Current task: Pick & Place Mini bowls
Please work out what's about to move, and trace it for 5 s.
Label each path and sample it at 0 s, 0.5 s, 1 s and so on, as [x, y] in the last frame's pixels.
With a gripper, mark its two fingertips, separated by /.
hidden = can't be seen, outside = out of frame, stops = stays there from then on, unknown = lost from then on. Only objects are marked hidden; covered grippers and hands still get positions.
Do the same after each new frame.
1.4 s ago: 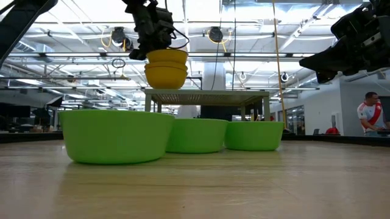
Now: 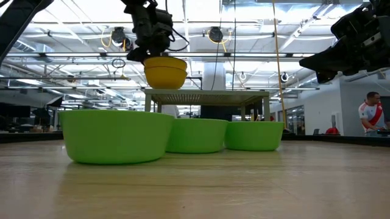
robot's left gripper: [149, 72]/[156, 67] [150, 46]/[156, 39] [135, 8]/outside outside [120, 18]/[123, 11] [131, 14]/[132, 5] [130, 10]/outside [126, 20]/[122, 11] [127, 40]/[124, 33] [124, 52]/[121, 44] [133, 33]/[128, 25]

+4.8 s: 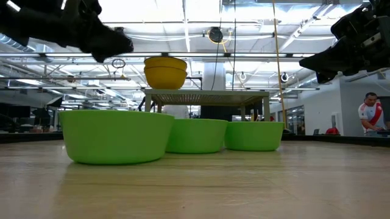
robot's left gripper: [133, 49]/[130, 42] [127, 40]/[122, 32] [114, 36]/[107, 27] [107, 47]/[103, 39] [104, 54]/[98, 47] [89, 32]/[72, 23] [97, 46]/[88, 38] [98, 62]/[90, 55] [99, 63]/[92, 56] [100, 67]/[93, 64] [101, 64]/[94, 60]

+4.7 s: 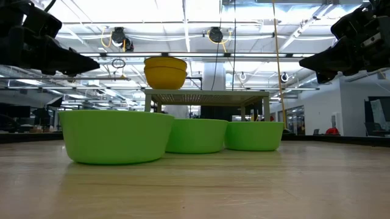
robot's right gripper: [300, 63]/[300, 63] [300, 63]/[300, 63] [303, 29]/[303, 29] [309, 19]/[309, 19] [288, 54]/[288, 54] [257, 58]/[259, 66] [261, 87]/[269, 95] [268, 124]/[277, 127] [263, 124]/[273, 126] [258, 125]/[269, 129] [263, 133]/[275, 137]

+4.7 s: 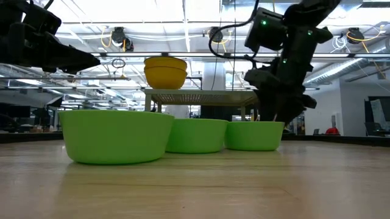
green mini bowl: [254, 136] [254, 136] [259, 136] [274, 136] [277, 136] [283, 136] [290, 136] stops
robot's right gripper: [261, 129]/[273, 133] [264, 134]/[276, 137] [275, 138]/[287, 139] [293, 142]/[306, 142] [294, 142]/[304, 140] [297, 143]/[297, 139] [302, 144]/[301, 140] [292, 128]/[295, 128] [299, 129]/[302, 128] stops

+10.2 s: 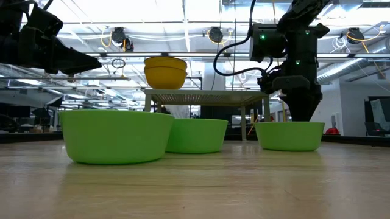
green mini bowl: [289, 136] [289, 136] [289, 136] [290, 136] [291, 136] [291, 136] [292, 136] stops

